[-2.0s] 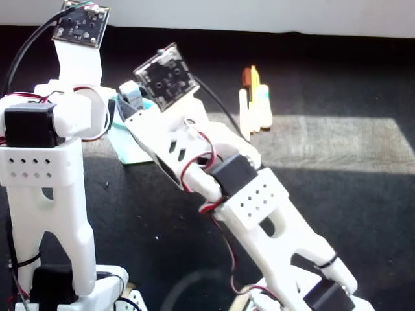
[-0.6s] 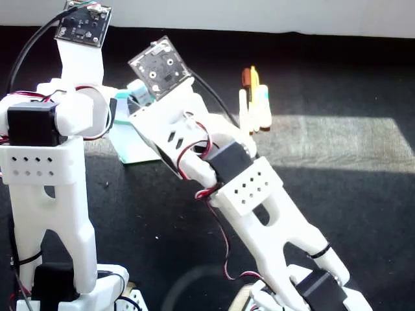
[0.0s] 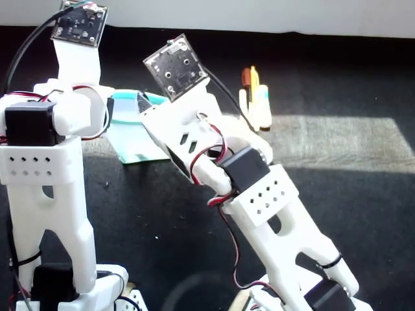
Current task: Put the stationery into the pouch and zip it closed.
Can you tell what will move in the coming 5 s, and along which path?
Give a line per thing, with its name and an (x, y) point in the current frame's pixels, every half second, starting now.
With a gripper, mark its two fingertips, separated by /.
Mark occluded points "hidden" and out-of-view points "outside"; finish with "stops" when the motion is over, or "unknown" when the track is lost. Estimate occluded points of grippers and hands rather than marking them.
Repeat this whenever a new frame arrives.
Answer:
pale pink pen: (244, 125) (244, 125) (244, 125) (244, 134) (243, 144) (243, 164) (244, 208) (244, 208) (246, 199) (250, 176) (239, 127)
right gripper: (138, 92)/(160, 82) (246, 71)/(268, 67) (240, 124)/(261, 119) (240, 143)/(257, 139) (241, 153)/(253, 151) (241, 172)/(250, 170) (240, 207)/(249, 204) (230, 188)/(242, 184) (228, 165)/(241, 161) (239, 136)/(250, 133) (239, 88)/(253, 86)

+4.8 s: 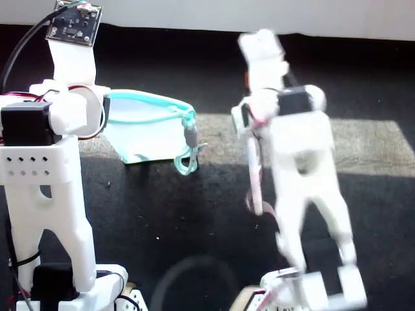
pale pink pen: (253, 162) (219, 76) (147, 66) hidden hidden hidden hidden hidden hidden hidden hidden
black marker with red caps: (250, 100) hidden hidden hidden (250, 100) hidden (250, 100) (248, 100) (234, 101) (216, 104) (178, 118)
yellow pen: hidden (257, 100) hidden hidden (257, 100) hidden (257, 100) (257, 101) (255, 105) (253, 109) (253, 111)
right gripper: (245, 119)/(255, 117) (229, 40)/(250, 39) (144, 31)/(163, 27) (135, 76)/(154, 69) (159, 74)/(181, 62) (223, 54)/(249, 43) (252, 95)/(273, 93) (247, 103)/(263, 103) (248, 105)/(261, 105) (251, 110)/(261, 110) (256, 123)/(264, 122)

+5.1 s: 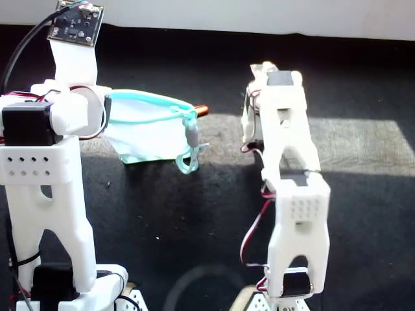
mesh pouch with teal zipper: (149, 127) (147, 127) (138, 127) (132, 128) stops
black marker with red caps: (178, 118) (178, 118) (178, 118) (178, 118) (178, 118) (185, 124) (205, 136) (226, 133) (246, 148) (255, 201) (259, 227)
left gripper: (91, 109)/(97, 106) (88, 109)/(94, 107) (73, 111)/(78, 109) (62, 114)/(68, 111) stops
right gripper: (257, 126)/(265, 126) (256, 153)/(269, 151) (237, 115)/(256, 113) (212, 101)/(236, 97) (191, 115)/(213, 112) (195, 118)/(209, 116) (206, 114)/(215, 115) (222, 108)/(231, 107) (238, 119)/(247, 118) (246, 170)/(255, 168) (247, 193)/(258, 191)

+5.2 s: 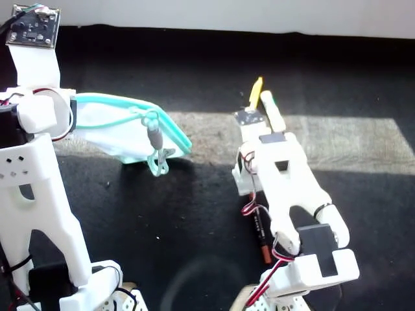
mesh pouch with teal zipper: (131, 128) (133, 128) (134, 128) (140, 128) (152, 132) (158, 133) stops
black marker with red caps: (260, 228) (259, 226) (264, 203) (240, 126) (220, 73) (172, 70) (143, 97) hidden hidden hidden hidden
left gripper: (61, 113)/(66, 110) (63, 113)/(68, 110) (64, 113)/(69, 110) (74, 113)/(79, 111) (95, 115)/(100, 112) (105, 116)/(110, 113) stops
right gripper: (246, 192)/(259, 190) (250, 191)/(260, 189) (256, 164)/(267, 162) (228, 106)/(245, 100) (204, 67)/(226, 58) (156, 64)/(176, 54) (132, 94)/(147, 86) (140, 117)/(156, 108) (165, 118)/(182, 110) (203, 113)/(219, 110) (240, 109)/(256, 109)

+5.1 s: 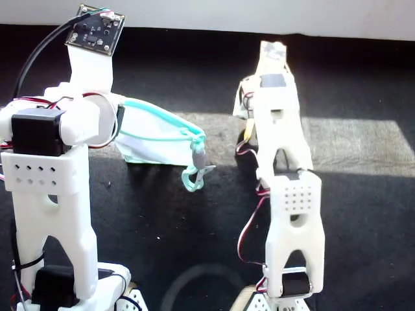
yellow pen: (253, 111) (258, 109) (264, 107) (266, 125) (260, 206) (261, 221) (261, 221) (261, 221) (260, 212) (267, 164) (263, 84)
right gripper: (248, 108)/(263, 109) (253, 107)/(266, 107) (258, 106)/(269, 106) (262, 126)/(271, 125) (258, 212)/(267, 209) (256, 221)/(267, 218) (248, 203)/(261, 199) (244, 191)/(256, 187) (248, 178)/(257, 176) (257, 131)/(272, 128) (257, 68)/(286, 64)

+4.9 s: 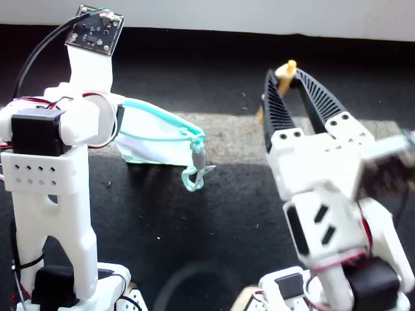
mesh pouch with teal zipper: (158, 133) (158, 132) (159, 130) (159, 127) stops
yellow pen: (276, 91) (193, 75) (155, 87) (163, 102) (172, 102) hidden hidden hidden hidden hidden hidden
white and green glue stick: hidden (274, 113) (274, 113) (274, 113) (274, 113) (274, 113) hidden hidden hidden (278, 121) (280, 125)
left gripper: (105, 116)/(110, 113) (105, 114)/(111, 111) (106, 110)/(112, 107) (108, 104)/(113, 101) (109, 98)/(114, 95) stops
right gripper: (270, 71)/(295, 69) (181, 66)/(207, 59) (141, 83)/(160, 75) (151, 100)/(167, 93) (165, 84)/(186, 76) (198, 72)/(226, 63) (267, 102)/(293, 101) (266, 107)/(288, 107) (268, 111)/(284, 111) (271, 109)/(285, 109) (273, 110)/(287, 110)

